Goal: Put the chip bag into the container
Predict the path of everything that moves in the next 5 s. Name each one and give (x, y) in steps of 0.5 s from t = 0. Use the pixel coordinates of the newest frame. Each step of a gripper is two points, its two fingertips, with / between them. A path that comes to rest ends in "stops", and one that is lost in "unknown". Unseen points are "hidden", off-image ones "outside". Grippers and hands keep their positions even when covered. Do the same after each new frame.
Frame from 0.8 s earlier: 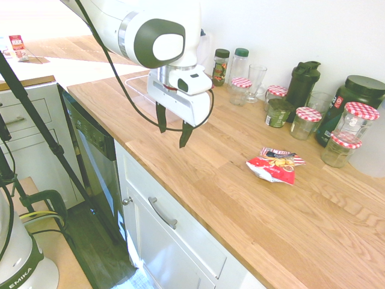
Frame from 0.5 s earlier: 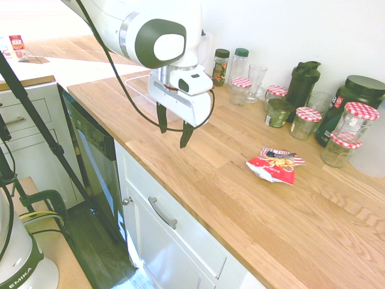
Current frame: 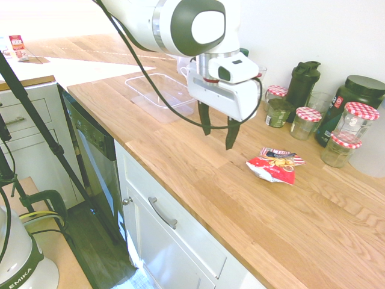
red and white chip bag: (275, 166) (275, 166) (276, 166) (277, 167) (274, 163) (246, 132) (217, 102) (192, 76) (185, 73) (178, 77) (168, 89)
gripper: (229, 146)/(209, 133) (262, 160)/(242, 150) (268, 166)/(248, 156) (266, 167)/(252, 160) (266, 169)/(258, 165) (260, 150)/(259, 150) (220, 94)/(220, 94) (183, 60)/(183, 60) (175, 59)/(175, 59) (162, 68)/(162, 68) (147, 94)/(147, 94)

